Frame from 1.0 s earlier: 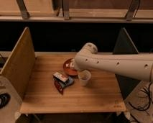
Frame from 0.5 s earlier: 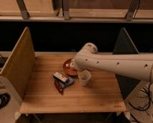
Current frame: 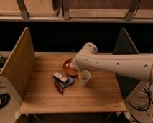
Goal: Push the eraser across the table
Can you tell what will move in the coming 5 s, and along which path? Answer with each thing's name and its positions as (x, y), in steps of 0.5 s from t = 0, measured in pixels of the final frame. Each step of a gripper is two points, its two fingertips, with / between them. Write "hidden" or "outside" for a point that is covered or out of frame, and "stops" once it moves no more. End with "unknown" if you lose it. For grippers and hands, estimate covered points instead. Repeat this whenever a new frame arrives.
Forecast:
black and white eraser: (61, 78) (61, 78) (61, 78) (61, 78) (61, 78) (61, 78) (61, 78) (61, 78) (59, 77) (56, 73) (54, 71)
blue-gray flat object: (66, 82) (66, 82) (66, 82) (66, 82) (66, 82) (66, 82) (66, 82) (66, 82) (63, 80) (60, 77) (59, 76)
robot's right gripper: (78, 78)/(70, 63) (78, 78)/(70, 63) (78, 78)/(70, 63) (73, 75)/(68, 68) (69, 79)/(68, 78) (69, 79)/(68, 79) (67, 85)/(66, 84) (66, 86)/(66, 86) (63, 85)/(63, 85) (59, 79)/(58, 78) (57, 71)/(56, 70)

